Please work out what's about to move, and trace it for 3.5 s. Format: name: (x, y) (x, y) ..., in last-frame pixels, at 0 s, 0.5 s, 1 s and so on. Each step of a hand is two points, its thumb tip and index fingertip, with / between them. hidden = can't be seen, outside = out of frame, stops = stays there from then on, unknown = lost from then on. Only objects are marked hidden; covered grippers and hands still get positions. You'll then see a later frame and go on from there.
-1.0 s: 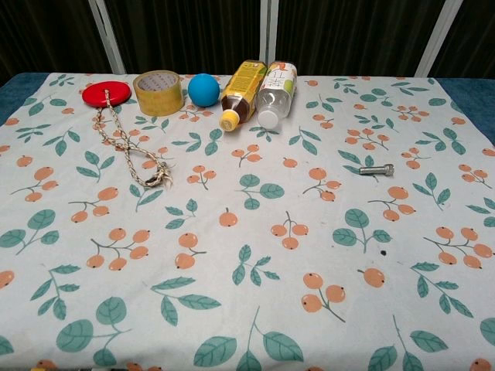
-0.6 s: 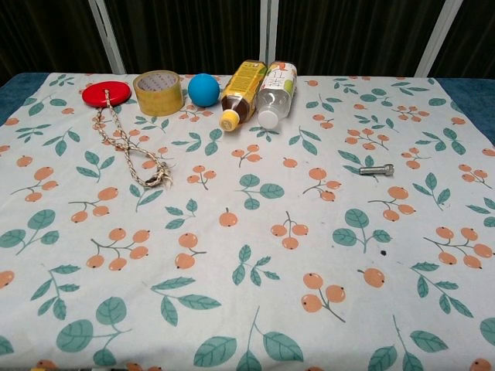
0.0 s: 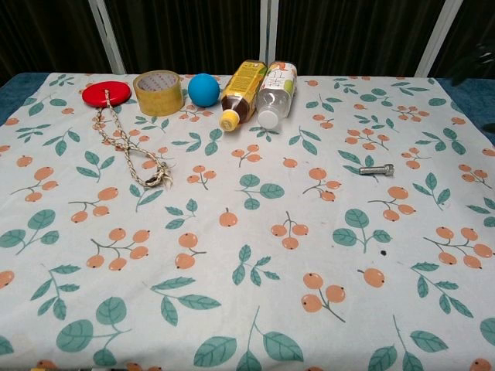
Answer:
five-fingered robot hand: (483, 128)/(453, 83) (384, 154)/(365, 131) (371, 174)/(359, 159) (367, 177)/(359, 168) (373, 172)/(366, 165) (385, 162)/(377, 155) stops

